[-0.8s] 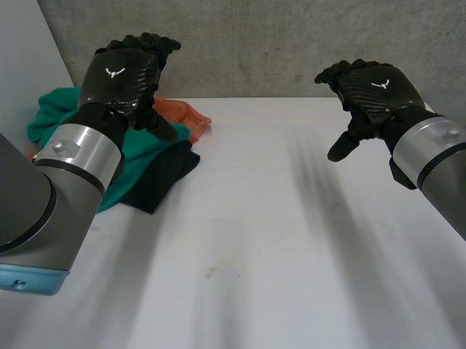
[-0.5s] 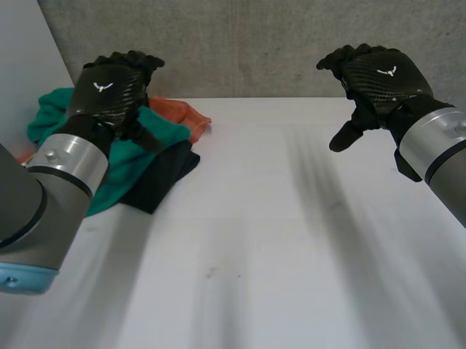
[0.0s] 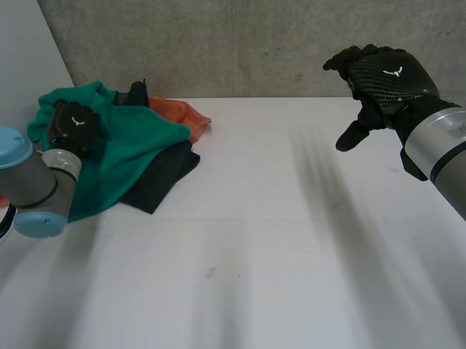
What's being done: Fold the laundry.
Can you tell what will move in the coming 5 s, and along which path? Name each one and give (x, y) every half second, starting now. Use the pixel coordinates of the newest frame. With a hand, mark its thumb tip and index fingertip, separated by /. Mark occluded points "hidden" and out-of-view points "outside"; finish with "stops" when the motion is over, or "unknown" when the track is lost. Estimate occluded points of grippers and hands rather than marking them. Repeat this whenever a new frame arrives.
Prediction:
green towel: (102, 147) (133, 120) (182, 177) (222, 222) (228, 215) (239, 205) (242, 204) (242, 203) (244, 202) (246, 203) (248, 202)
left black-gloved robot hand: (96, 151)/(98, 119) (148, 92)/(154, 55) (152, 138)/(166, 84) (153, 186)/(176, 121) (145, 230)/(173, 169) (140, 250)/(171, 188) (142, 253)/(172, 200) (146, 250)/(171, 207) (148, 243)/(168, 212) (148, 249)/(170, 210) (150, 243)/(170, 206)
right black-gloved robot hand: (340, 148)/(325, 68) (353, 137)/(339, 57) (344, 198)/(320, 127) (336, 252)/(306, 194) (334, 234)/(315, 197) (341, 183)/(322, 147) (352, 194)/(327, 146) (357, 212)/(331, 163) (360, 217)/(335, 165) (371, 214)/(348, 156) (373, 219)/(350, 163)

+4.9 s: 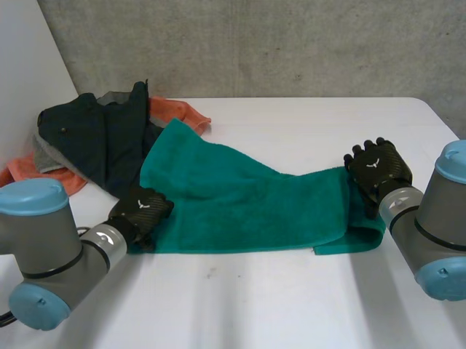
green towel: (246, 203) (255, 199) (264, 194) (290, 176) (317, 158) (302, 180) (288, 202) (285, 203) (293, 204) (301, 111) (286, 122)
left black-gloved robot hand: (149, 248)/(170, 209) (153, 224)/(167, 192) (156, 201)/(163, 174) (131, 149)/(134, 128) (106, 97)/(106, 81) (131, 130)/(133, 114) (157, 163)/(160, 147) (158, 166)/(161, 151) (157, 172)/(160, 157) outside (144, 173)/(151, 150)
right black-gloved robot hand: (371, 216)/(347, 159) (380, 232)/(361, 180) (390, 248)/(374, 201) (427, 185)/(415, 156) (465, 123)/(457, 111) (435, 176)/(421, 149) (405, 230)/(386, 187) (392, 234)/(379, 207) (414, 213)/(400, 198) outside (391, 193)/(379, 175)

